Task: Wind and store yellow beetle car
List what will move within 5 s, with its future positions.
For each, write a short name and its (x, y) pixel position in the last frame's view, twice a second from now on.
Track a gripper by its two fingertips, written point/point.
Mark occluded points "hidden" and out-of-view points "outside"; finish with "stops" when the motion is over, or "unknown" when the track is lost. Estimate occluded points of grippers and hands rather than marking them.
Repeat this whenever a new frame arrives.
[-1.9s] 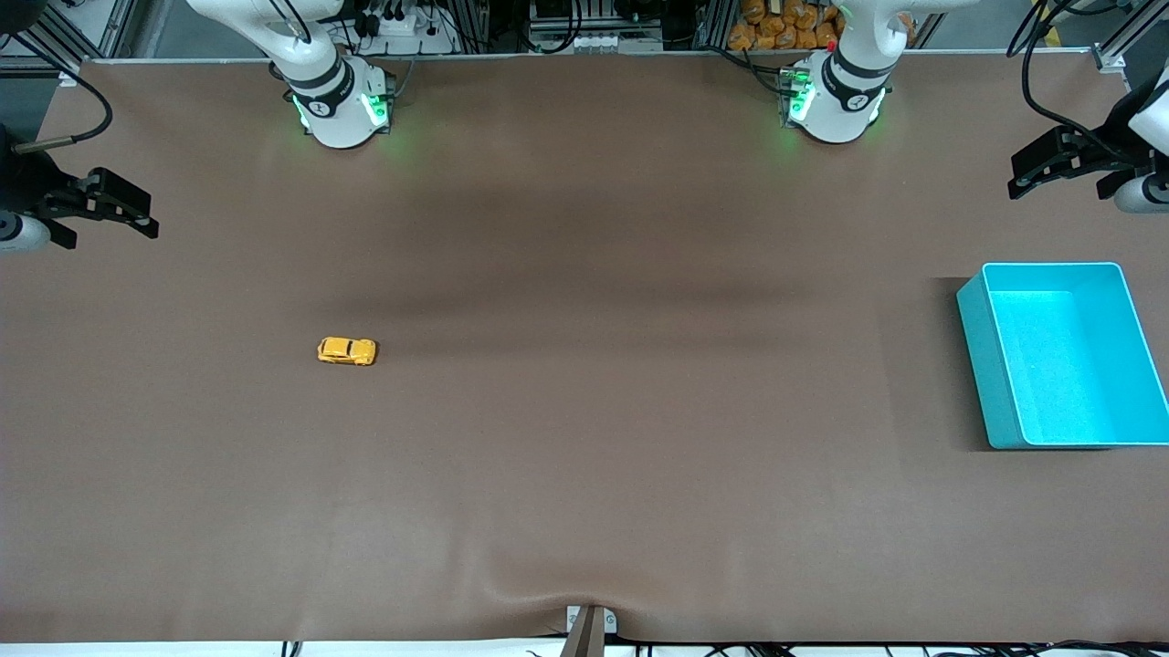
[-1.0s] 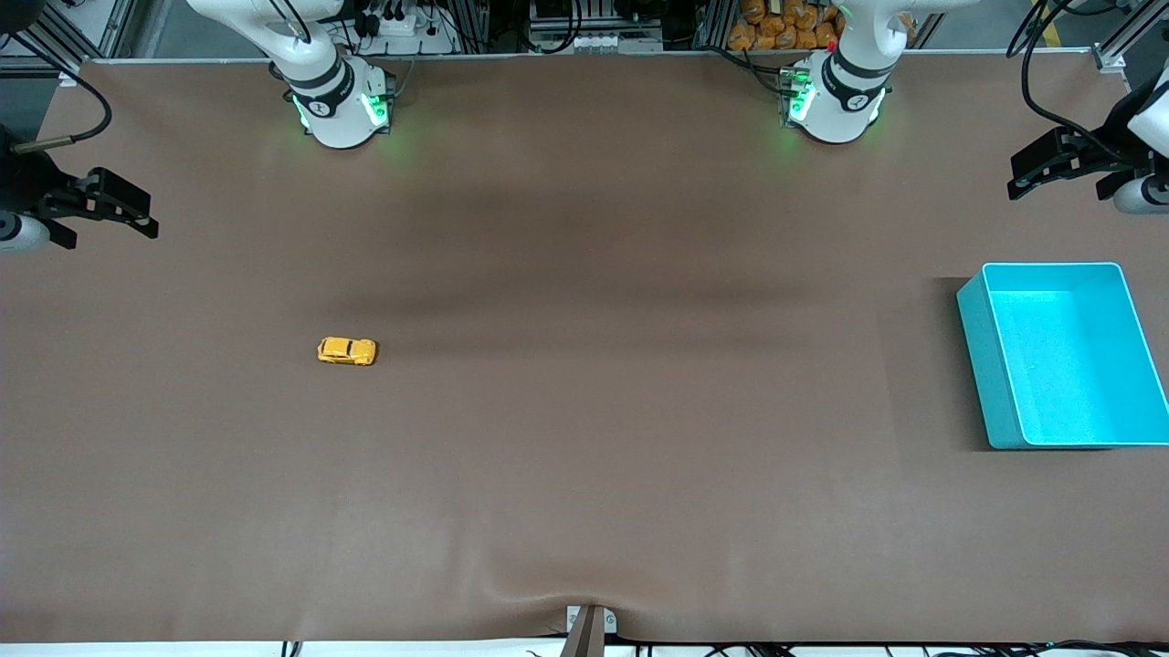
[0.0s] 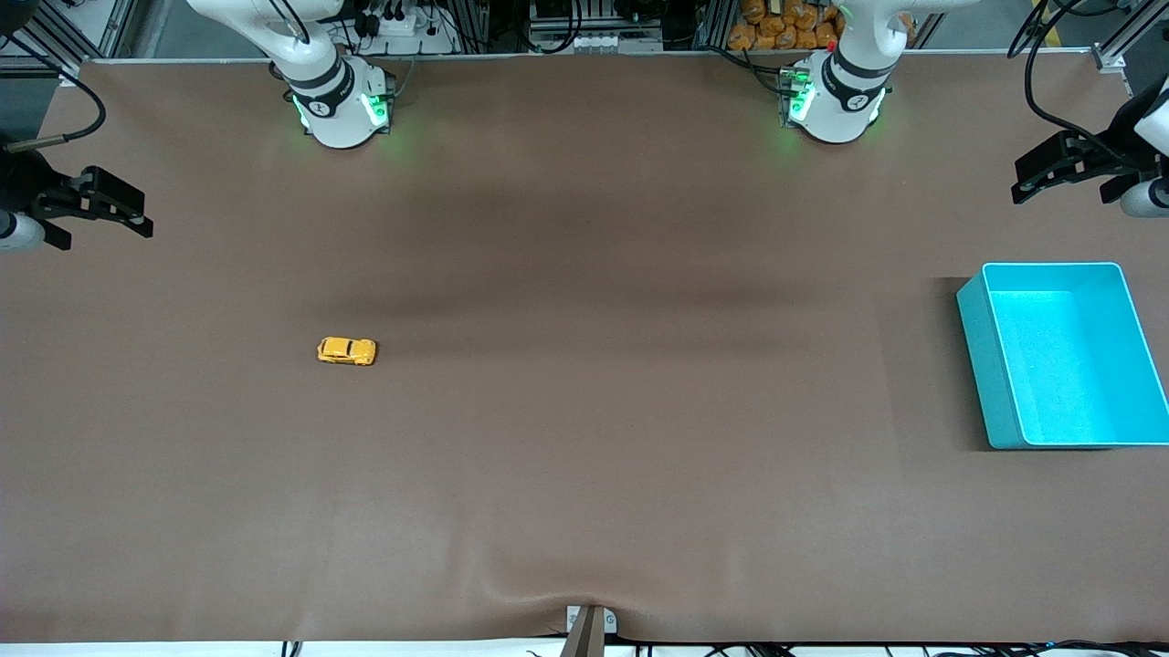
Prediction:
robot's right gripper: (72, 242)/(148, 231) (81, 242)/(156, 229) (108, 242)/(182, 225) (147, 262)/(216, 236) (185, 296)/(244, 261) (227, 328)/(268, 283) (281, 350)/(300, 300) (327, 362)/(336, 314) (336, 366)/(341, 327) (340, 360)/(343, 335) (340, 358)/(342, 338)

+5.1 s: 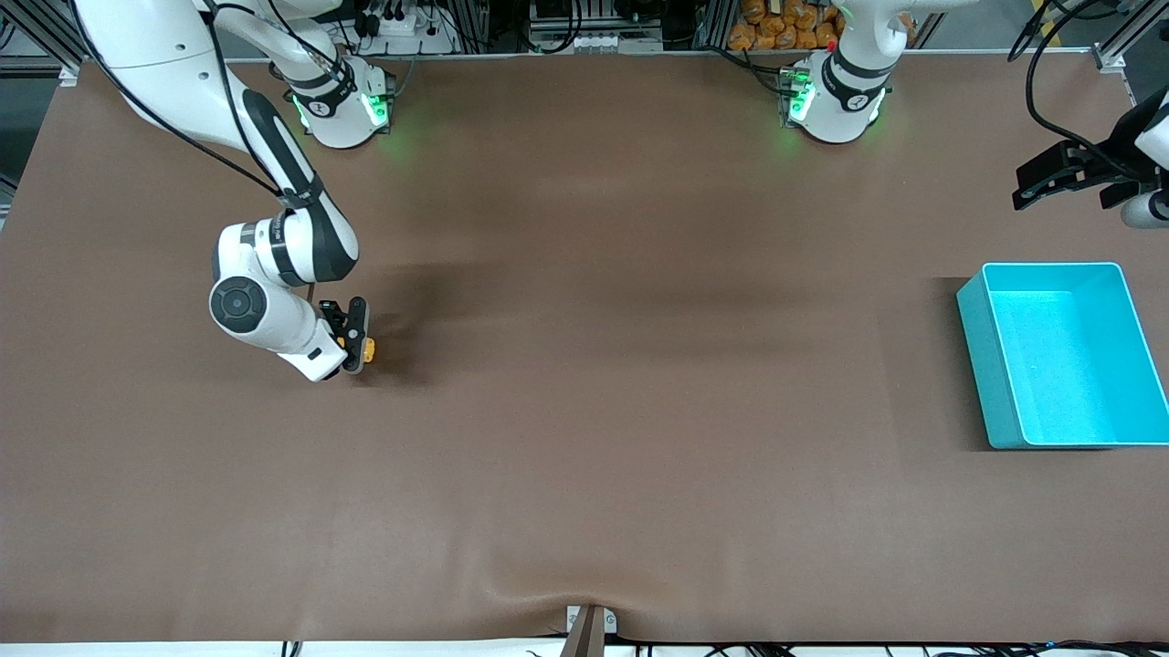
yellow beetle toy car: (345, 350) (313, 350) (277, 350) (251, 348) (225, 346) (318, 351) (462, 360) (668, 359) (846, 344) (928, 338) (928, 338)
robot's left gripper: (1020, 202)/(1099, 201) (1019, 206)/(1099, 205) (1023, 211)/(1103, 209) (1028, 218)/(1107, 215) (1053, 224)/(1131, 217) (1045, 234)/(1121, 228) (1041, 239)/(1116, 233) (1012, 256)/(1078, 239) (973, 272)/(1029, 246) (925, 295)/(969, 258) (908, 323)/(931, 279)
robot's right gripper: (339, 358)/(342, 338) (303, 360)/(305, 339) (266, 359)/(268, 338) (228, 356)/(231, 336) (210, 354)/(213, 334) (187, 353)/(193, 320) (138, 358)/(146, 308) (126, 363)/(137, 313) (71, 375)/(93, 320) (42, 387)/(78, 329) (24, 375)/(71, 317)

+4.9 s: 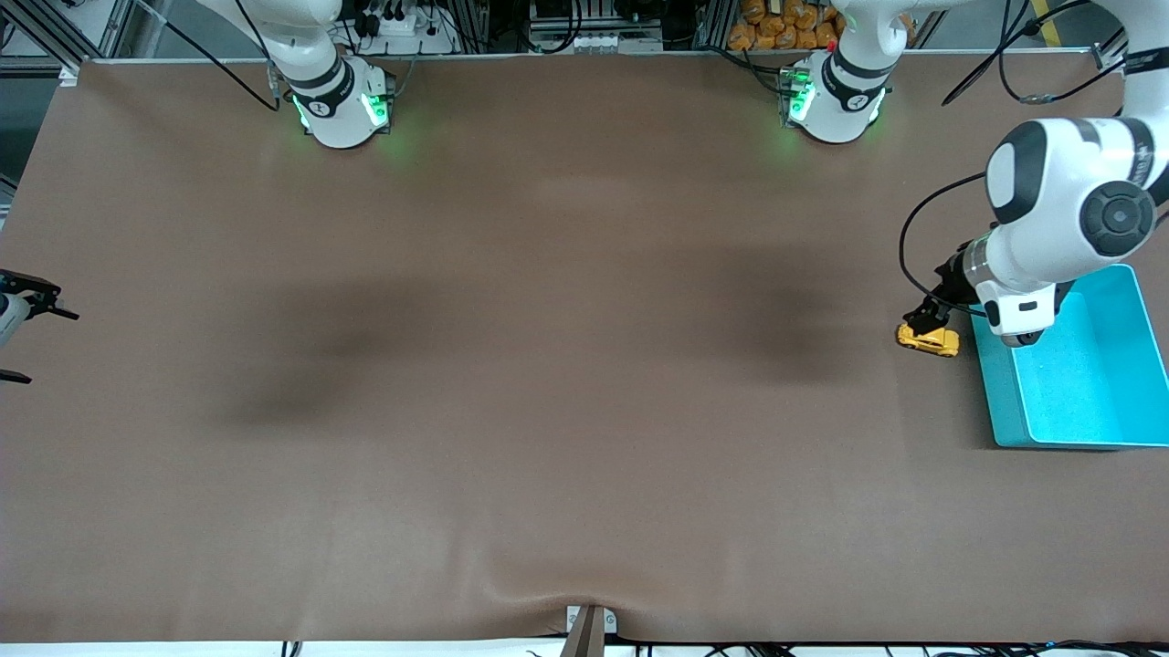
yellow beetle toy car: (928, 338) (928, 338) (928, 338) (928, 338) (926, 338) (917, 339) (931, 338) (974, 339) (1021, 341) (1068, 343) (1104, 346)
robot's left gripper: (911, 317)/(940, 274) (907, 345)/(909, 297) (941, 357)/(931, 311) (938, 357)/(932, 312) (932, 353)/(929, 314) (923, 350)/(921, 328) (931, 353)/(933, 329) (976, 355)/(982, 330) (1028, 366)/(1041, 342) (1072, 358)/(1095, 342) (1091, 352)/(1116, 344)
robot's right gripper: (25, 376)/(69, 317) (31, 352)/(87, 301) (7, 340)/(77, 297) outside/(60, 289) outside/(77, 225) outside/(82, 234) (6, 240)/(88, 240) (1, 249)/(83, 250) stops

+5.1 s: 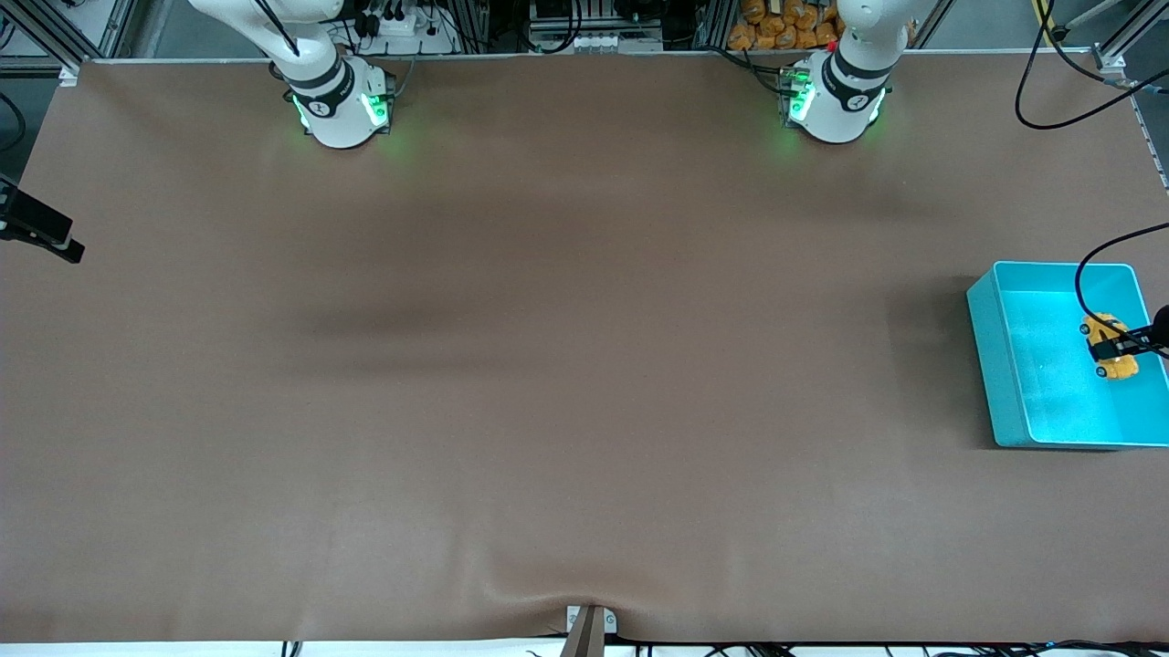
yellow beetle toy car: (1109, 347) (1092, 352) (1071, 356) (1059, 359) (1054, 361) stops
robot's left gripper: (1095, 354)/(1121, 346) (1079, 358)/(1105, 355) (1055, 359)/(1079, 358) (1046, 364)/(1070, 362) (1042, 364)/(1065, 362) (1039, 365)/(1068, 362) (1065, 375)/(1118, 370) (1091, 363)/(1149, 354) (1088, 353)/(1151, 343) (1052, 304)/(1125, 296) (1015, 263)/(1091, 256)

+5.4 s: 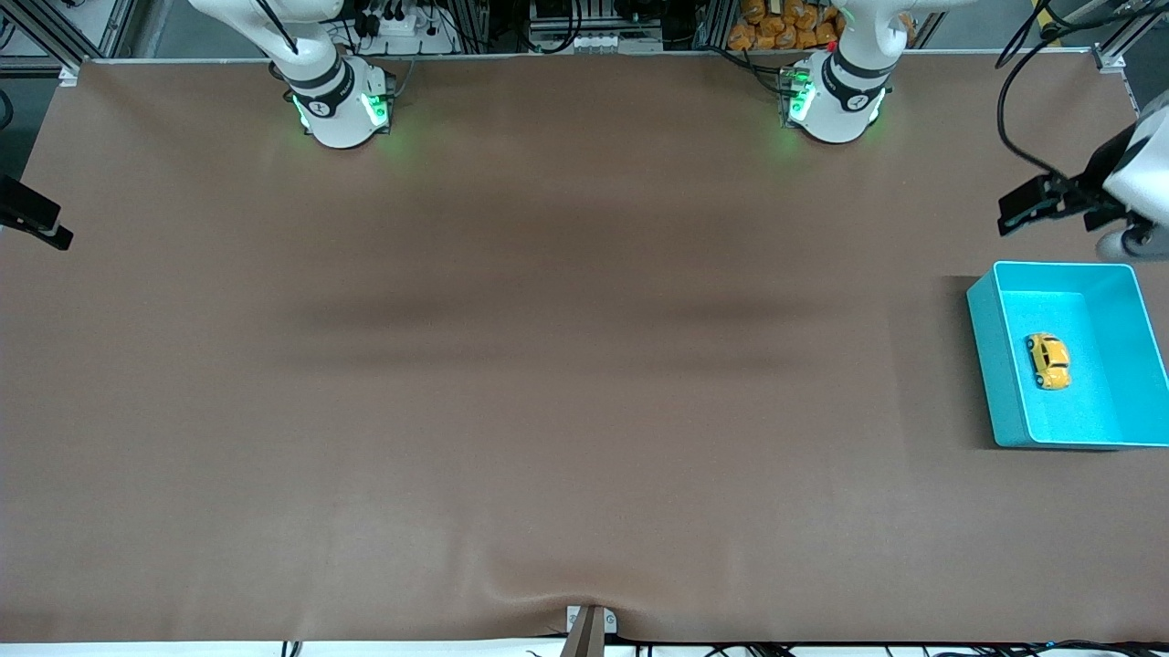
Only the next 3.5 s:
robot's left gripper: (1005, 229)/(1083, 224) (1015, 203)/(1093, 197) (1019, 196)/(1098, 190) (1030, 187)/(1113, 187) stops

